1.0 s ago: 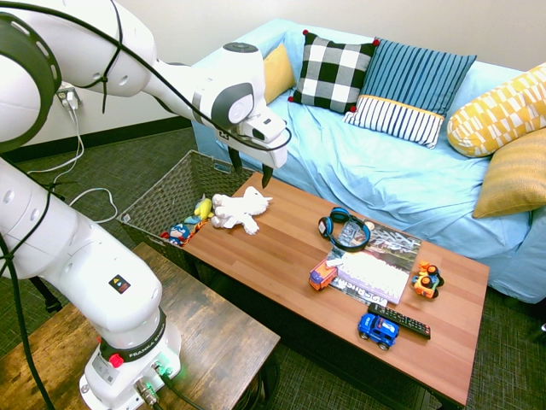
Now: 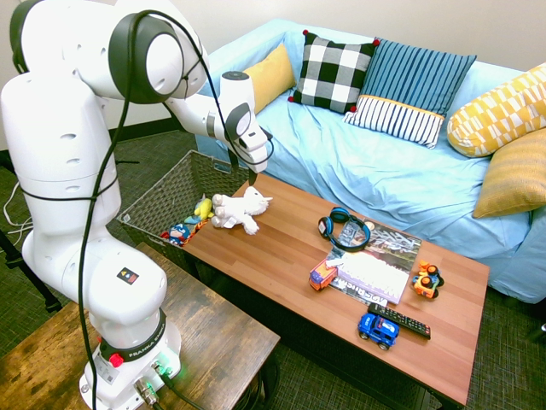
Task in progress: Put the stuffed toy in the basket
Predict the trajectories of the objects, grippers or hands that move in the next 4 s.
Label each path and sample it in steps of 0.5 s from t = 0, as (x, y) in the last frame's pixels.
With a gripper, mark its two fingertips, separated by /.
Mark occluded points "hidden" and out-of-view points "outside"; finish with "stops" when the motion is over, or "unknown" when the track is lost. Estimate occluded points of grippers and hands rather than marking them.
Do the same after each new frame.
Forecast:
white stuffed unicorn: (241, 210) (241, 210) (240, 210) (239, 210) (221, 199) (203, 187) (193, 182) (194, 187) (196, 192)
robot gripper: (236, 172)/(252, 186) (237, 185)/(249, 202) (240, 199)/(250, 214) (241, 206)/(247, 215) (221, 191)/(228, 199) (201, 177)/(210, 182) (189, 171)/(199, 175) (190, 176)/(201, 180) (190, 182)/(202, 185)

